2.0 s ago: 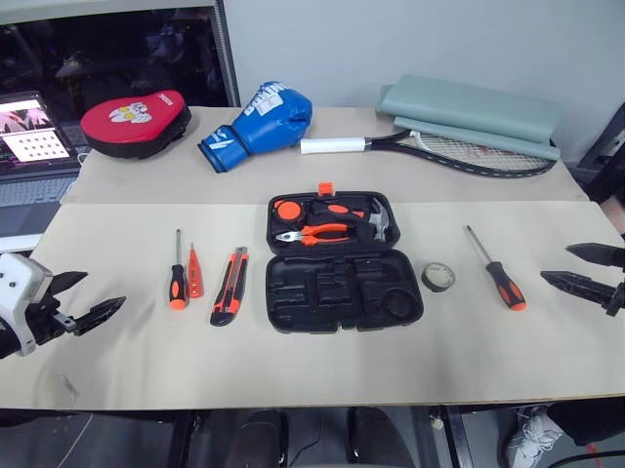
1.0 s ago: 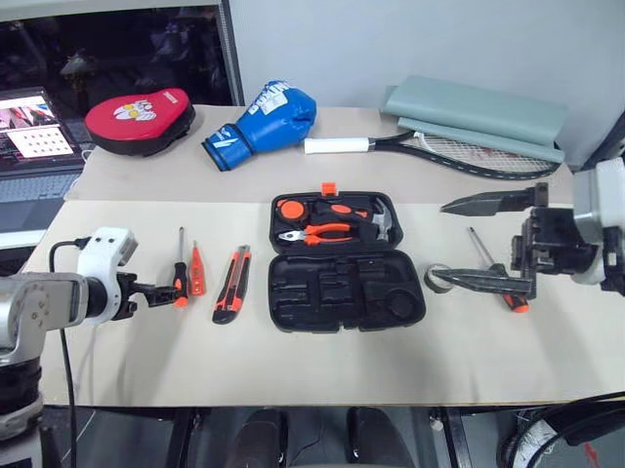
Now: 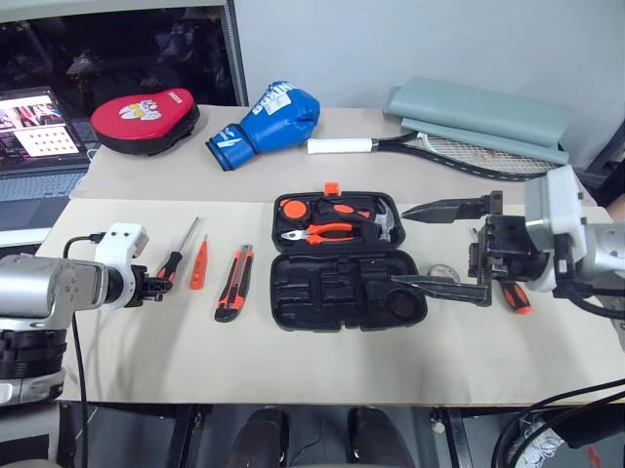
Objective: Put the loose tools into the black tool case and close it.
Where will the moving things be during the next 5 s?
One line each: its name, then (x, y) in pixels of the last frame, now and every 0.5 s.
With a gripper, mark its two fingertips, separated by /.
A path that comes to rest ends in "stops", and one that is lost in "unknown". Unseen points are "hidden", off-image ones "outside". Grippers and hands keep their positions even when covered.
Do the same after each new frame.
small black and orange screwdriver: (174, 261) (294, 205) (341, 246) (333, 257) stops
large black and orange screwdriver: (504, 278) (518, 282) (507, 276) stops
left gripper: (160, 282)/(172, 286) (263, 209)/(268, 216) (313, 241)/(314, 250) (308, 254)/(307, 264) (309, 250)/(308, 259) (320, 242)/(319, 249) (334, 247)/(331, 252) (341, 257)/(338, 261) stops
right gripper: (400, 215)/(391, 278) (433, 229)/(417, 282) (464, 246)/(441, 293) (474, 248)/(446, 293) (475, 243)/(446, 289) stops

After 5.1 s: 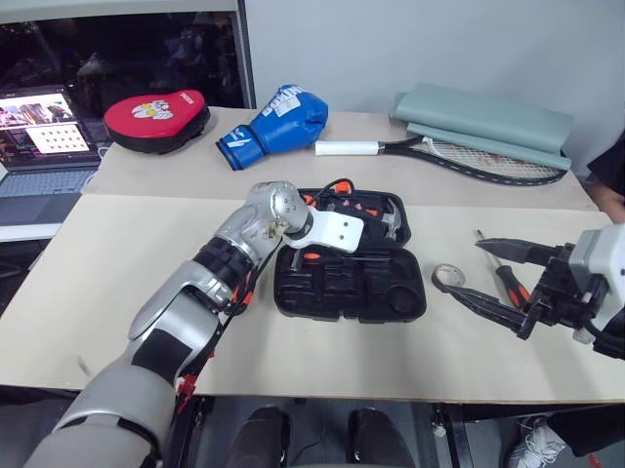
large black and orange screwdriver: (507, 278) (512, 277) (508, 275) (504, 274) (481, 270) (430, 262) (379, 254) (373, 259) (369, 264) (363, 269) (363, 269)
left gripper: (340, 255)/(337, 259) (346, 207)/(338, 228) (319, 199)/(311, 242) (307, 208)/(295, 257) (299, 214)/(285, 266) (288, 221)/(274, 272) (277, 227)/(263, 278) (276, 227)/(262, 279) (280, 226)/(266, 278) (284, 226)/(270, 277) (285, 226)/(272, 277)
right gripper: (475, 243)/(445, 286) (545, 280)/(499, 306) (577, 309)/(533, 324) (538, 294)/(503, 303) (499, 280)/(480, 287) (448, 263)/(440, 275) (398, 246)/(400, 263) (393, 251)/(394, 268) (387, 256)/(389, 274) (383, 243)/(388, 284) (365, 253)/(365, 269)

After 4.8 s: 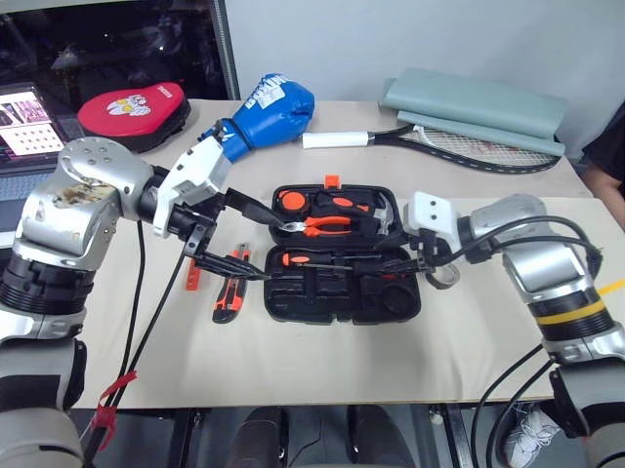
orange voltage tester pen: (195, 265) (196, 265) (193, 266) (190, 267) (189, 267) (198, 262) (195, 263) (193, 263) (189, 262) (217, 229) (280, 227)
left gripper: (286, 227)/(272, 278) (283, 225)/(270, 276) (282, 225)/(269, 276) (282, 231)/(269, 282) (238, 241)/(244, 282) (161, 259)/(190, 283) (177, 249)/(200, 266) (186, 251)/(205, 264) (186, 254)/(198, 262) (213, 226)/(221, 233) (274, 224)/(273, 233)
right gripper: (372, 247)/(372, 270) (353, 262)/(355, 268) (349, 262)/(351, 268) (346, 261)/(348, 267) (365, 234)/(360, 256) (368, 213)/(359, 264) (356, 228)/(347, 288) (356, 235)/(342, 294) (363, 237)/(347, 295) (370, 256)/(354, 315) (376, 267)/(363, 326)

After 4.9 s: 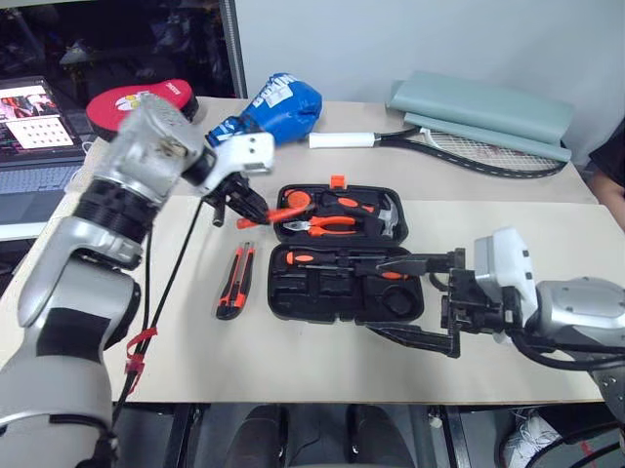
orange voltage tester pen: (274, 215) (305, 273) (307, 274) stops
left gripper: (268, 214)/(268, 222) (298, 266)/(296, 278) (300, 269)/(298, 280) (301, 271)/(300, 282) (302, 272)/(301, 284) (302, 271)/(301, 284) (310, 263)/(309, 292) (326, 250)/(324, 259) (323, 258)/(321, 262) (319, 269)/(317, 273) (314, 275)/(312, 279)
right gripper: (375, 265)/(362, 324) (378, 276)/(367, 333) (379, 274)/(366, 330) (380, 271)/(365, 326) (381, 268)/(363, 321) (379, 265)/(361, 319) (379, 265)/(358, 319) (385, 268)/(366, 322) stops

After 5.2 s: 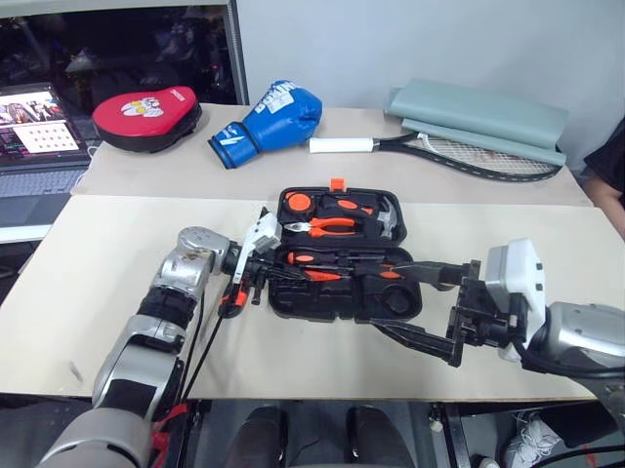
left gripper: (311, 276)/(310, 280) (319, 271)/(317, 275) (319, 273)/(317, 277) (322, 275)/(320, 279) (324, 277)/(322, 281) (328, 271)/(326, 275) (326, 271)/(324, 275) (256, 265)/(260, 281) (186, 260)/(196, 288) (175, 253)/(193, 283) (210, 270)/(232, 290)
right gripper: (390, 268)/(370, 320) (389, 268)/(370, 320) (388, 269)/(369, 320) (387, 271)/(368, 322) (387, 272)/(367, 323) (388, 269)/(368, 319) (390, 268)/(369, 318) (389, 264)/(374, 315) (387, 260)/(378, 313) (382, 257)/(374, 311) (376, 262)/(363, 314)

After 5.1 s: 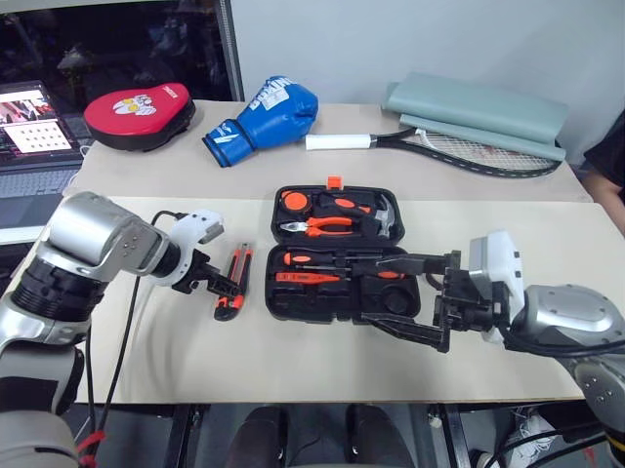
orange and black utility knife: (233, 283) (237, 278) (240, 272) (275, 264) (322, 285) (325, 297) (326, 299) (327, 302) stops
left gripper: (217, 274)/(240, 292) (227, 276)/(246, 290) (230, 274)/(244, 285) (258, 265)/(265, 277) (300, 280)/(300, 296) (305, 291)/(305, 307) (315, 289)/(314, 304) (330, 288)/(327, 299) (337, 289)/(333, 295) (330, 296)/(326, 301) (330, 300)/(326, 305)
right gripper: (375, 263)/(360, 315) (374, 266)/(356, 317) (375, 269)/(355, 319) (383, 276)/(367, 328) (390, 281)/(373, 332) stops

